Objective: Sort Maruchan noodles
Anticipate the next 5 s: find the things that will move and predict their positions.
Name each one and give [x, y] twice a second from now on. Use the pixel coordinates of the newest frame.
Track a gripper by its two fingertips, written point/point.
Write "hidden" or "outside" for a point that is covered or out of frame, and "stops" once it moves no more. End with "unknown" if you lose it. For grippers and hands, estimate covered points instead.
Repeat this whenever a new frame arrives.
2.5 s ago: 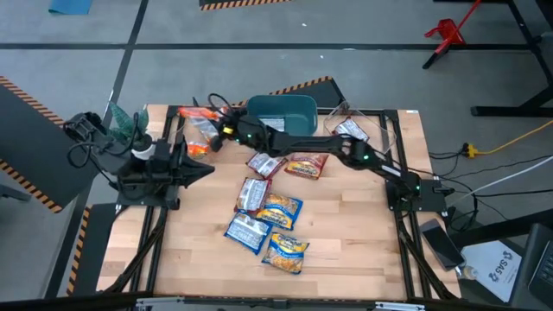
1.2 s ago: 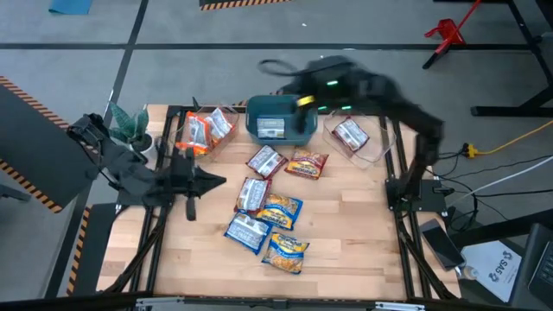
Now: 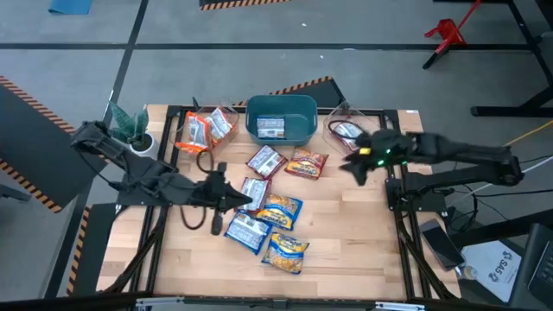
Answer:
robot's left gripper: [252, 200]/[252, 200] [273, 199]/[273, 199] [289, 193]/[289, 193] [275, 192]/[275, 192] [249, 194]/[249, 194] [240, 191]/[240, 191] [244, 195]/[244, 195] stops
robot's right gripper: [339, 169]/[342, 162] [312, 178]/[314, 170] [312, 174]/[315, 166] [301, 184]/[303, 174] [281, 188]/[283, 177] [266, 194]/[265, 177] [267, 196]/[265, 180] [272, 189]/[267, 177] [266, 188]/[260, 176] [260, 193]/[253, 181] [260, 196]/[252, 185]

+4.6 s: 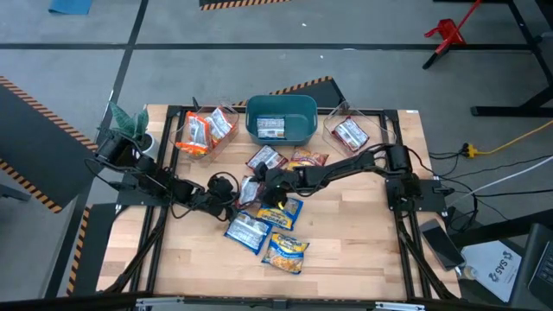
dark red noodle packet with white label: [250, 192] [252, 191] [254, 191] [259, 183] [304, 141] [346, 120] [352, 120] [350, 123] [347, 127] [347, 129] [347, 131]
robot's left gripper: [242, 195]/[242, 195] [242, 195]/[242, 195] [245, 201]/[245, 201] [243, 189]/[243, 189] [236, 176]/[236, 176] stops
robot's right gripper: [258, 194]/[251, 182] [259, 194]/[253, 185] [259, 189]/[257, 185] [265, 178]/[264, 174] [311, 142]/[314, 137] [359, 128]/[363, 125] [373, 139]/[377, 137] [366, 141]/[370, 138] [363, 137]/[367, 135] [349, 136]/[360, 129] [342, 127]/[353, 119]

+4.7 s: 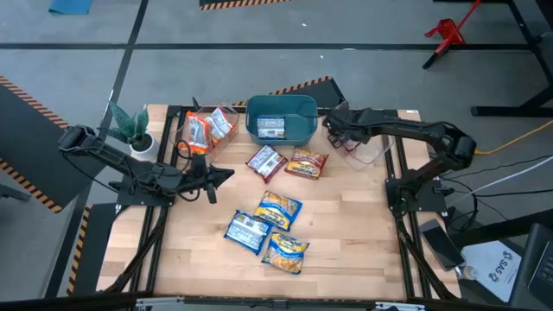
robot's left gripper: [235, 171]/[235, 171] [239, 174]/[239, 174] [251, 165]/[251, 165] [259, 163]/[259, 163] [258, 164]/[258, 164] [255, 170]/[255, 170] [253, 177]/[253, 177] stops
robot's right gripper: [345, 130]/[356, 122] [329, 130]/[340, 123] [300, 156]/[307, 144] [295, 163]/[301, 151] [297, 166]/[304, 155] [288, 166]/[296, 156] [277, 163]/[286, 155] [271, 161]/[277, 151] [266, 167]/[271, 156] [265, 167]/[271, 157] [262, 170]/[267, 160]

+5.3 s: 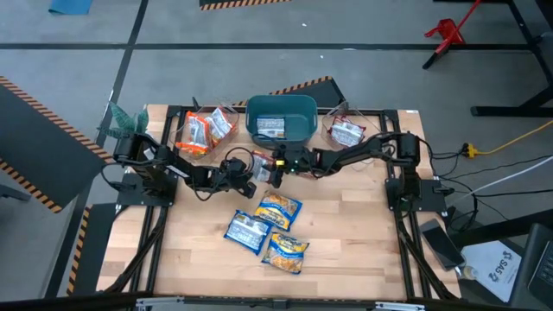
dark red noodle packet with white label: [264, 167] [265, 162] [322, 140] [362, 132] [370, 142] [369, 145] [368, 150] stops
robot's left gripper: [251, 175]/[251, 175] [257, 179]/[257, 179] [258, 177]/[258, 177] [258, 178]/[258, 178] [257, 180]/[257, 180] [256, 177]/[256, 177] [258, 173]/[258, 173] [275, 172]/[275, 172] [297, 168]/[297, 168] [295, 170]/[295, 170] [291, 172]/[291, 172]
robot's right gripper: [262, 166]/[265, 161] [267, 161]/[269, 158] [314, 129]/[319, 127] [369, 130]/[374, 132] [379, 142]/[384, 144] [377, 141]/[386, 144] [354, 128]/[369, 126] [319, 158]/[326, 146] [320, 166]/[328, 155] [318, 167]/[326, 157] [319, 159]/[330, 155]

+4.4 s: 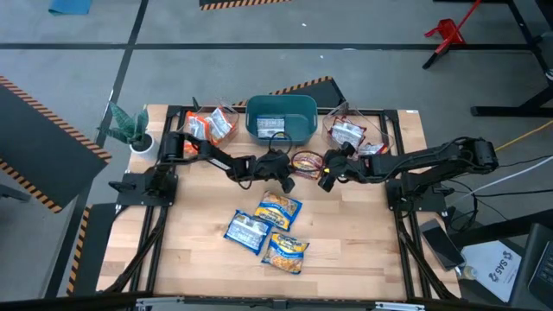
red and yellow noodle packet: [307, 164] [306, 164] [305, 164] [305, 164] [304, 164] [303, 164] [302, 166] [300, 168] [295, 173] [304, 159] [327, 134]
robot's left gripper: [298, 168]/[298, 168] [291, 172]/[291, 172] [291, 173]/[291, 173] [291, 173]/[291, 173] [291, 173]/[291, 173] [291, 174]/[291, 174] [290, 175]/[290, 175] [290, 177]/[290, 177] [285, 174]/[285, 174] [282, 166]/[282, 166] [279, 166]/[279, 166]
robot's right gripper: [317, 167]/[325, 156] [319, 159]/[330, 154] [319, 159]/[330, 159] [312, 160]/[323, 160] [314, 160]/[325, 161] [314, 160]/[324, 162] [307, 162]/[315, 164] [306, 165]/[312, 165] [302, 169]/[307, 169] [302, 163]/[306, 163] [343, 126]/[347, 127]

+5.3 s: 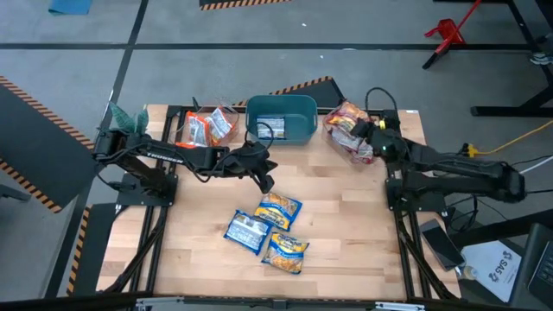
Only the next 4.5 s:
robot's left gripper: [278, 164]/[278, 164] [277, 162]/[277, 162] [277, 163]/[277, 163] [276, 171]/[276, 171] [271, 189]/[271, 189] [269, 202]/[269, 202] [268, 208]/[268, 208] [264, 212]/[264, 212] [262, 209]/[262, 209] [262, 206]/[262, 206]
robot's right gripper: [358, 118]/[363, 120] [357, 121]/[362, 124] [352, 126]/[362, 128] [360, 112]/[374, 114] [319, 153]/[328, 146] [300, 183]/[309, 175] [296, 190]/[305, 181] [288, 200]/[295, 191] [282, 209]/[288, 201] [278, 212]/[282, 205]

